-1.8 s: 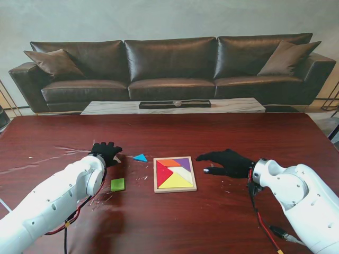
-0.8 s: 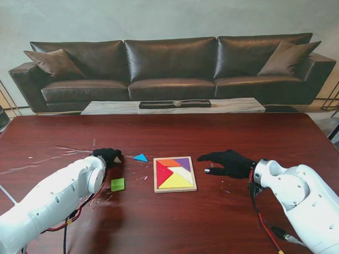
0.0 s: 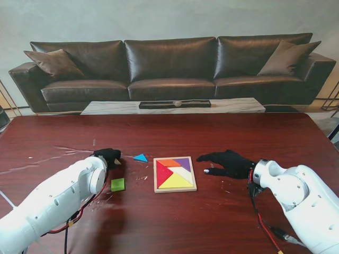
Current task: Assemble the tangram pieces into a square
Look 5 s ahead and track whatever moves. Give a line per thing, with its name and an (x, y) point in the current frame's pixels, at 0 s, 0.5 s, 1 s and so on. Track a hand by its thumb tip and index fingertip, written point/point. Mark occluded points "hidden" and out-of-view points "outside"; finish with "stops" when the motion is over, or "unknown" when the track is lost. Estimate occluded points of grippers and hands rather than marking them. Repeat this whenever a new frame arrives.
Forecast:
small beige triangle piece: (116, 162) (117, 163) (117, 163) (118, 163) (118, 163) (118, 163) (120, 164) (127, 163) (143, 161) (162, 168) (168, 174)
left robot hand: (116, 166)/(119, 157) (115, 166)/(119, 158) (115, 166)/(119, 159) (116, 166)/(121, 160) (116, 166)/(121, 161) (115, 166)/(121, 161) (117, 168)/(121, 163) (124, 167)/(128, 162) (141, 165)/(144, 159) (160, 172)/(163, 165) (167, 179)/(170, 172)

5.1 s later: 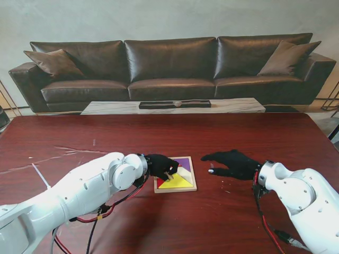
left robot hand: (168, 180)/(171, 173) (168, 177)/(172, 171) (168, 177)/(173, 172) (170, 179)/(173, 175) (171, 178)/(176, 169) (164, 180)/(173, 170) (163, 179)/(171, 173) (163, 177)/(170, 175) (163, 175)/(170, 177) (168, 181)/(174, 169) (171, 179)/(174, 166)

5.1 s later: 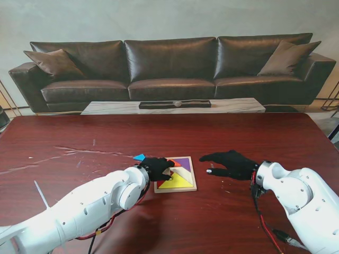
small beige triangle piece: (167, 172) (168, 171) (167, 171) (167, 171) (166, 171) (166, 171) (170, 171) (173, 170) (175, 170) stops
left robot hand: (171, 178)/(174, 165) (174, 178)/(175, 166) (171, 178)/(174, 165) (169, 177)/(174, 164) (166, 176)/(173, 164) (165, 176)/(172, 166) (170, 175)/(175, 168) (173, 174)/(178, 169) (176, 173)/(181, 171) (177, 173)/(181, 171) (175, 170)/(180, 167)

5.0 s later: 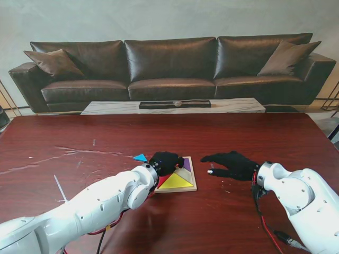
left robot hand: (175, 170)/(180, 167) (175, 171)/(179, 170) (174, 171)/(178, 170) (174, 170)/(178, 171) (174, 170)/(177, 171) (173, 170)/(176, 171) (172, 170)/(175, 172) (169, 166)/(173, 164) (158, 158)/(161, 152) (146, 168)/(148, 158) (135, 178)/(136, 164)

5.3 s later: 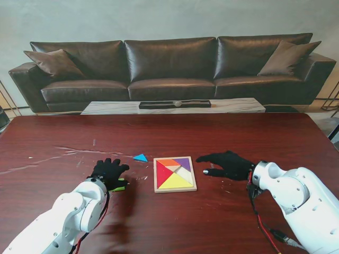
left robot hand: (128, 184)/(128, 167) (125, 189)/(127, 171) (124, 192)/(126, 175) (122, 192)/(125, 177) (121, 193)/(124, 178) (120, 193)/(122, 178) (118, 194)/(123, 176) (118, 193)/(123, 174) (121, 190)/(123, 171) (123, 189)/(120, 172) (125, 189)/(122, 170)

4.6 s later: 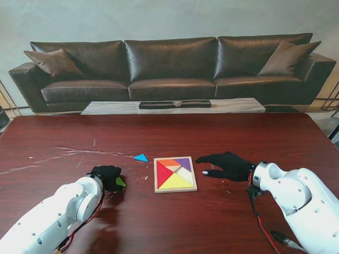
left robot hand: (123, 189)/(120, 173) (125, 189)/(122, 169) (127, 189)/(123, 170) (128, 189)/(123, 176) (130, 189)/(123, 178) (131, 188)/(131, 181) (129, 189)/(130, 183) (127, 188)/(130, 184) (126, 186)/(130, 183) (135, 179)/(140, 179) (156, 166)/(160, 169)

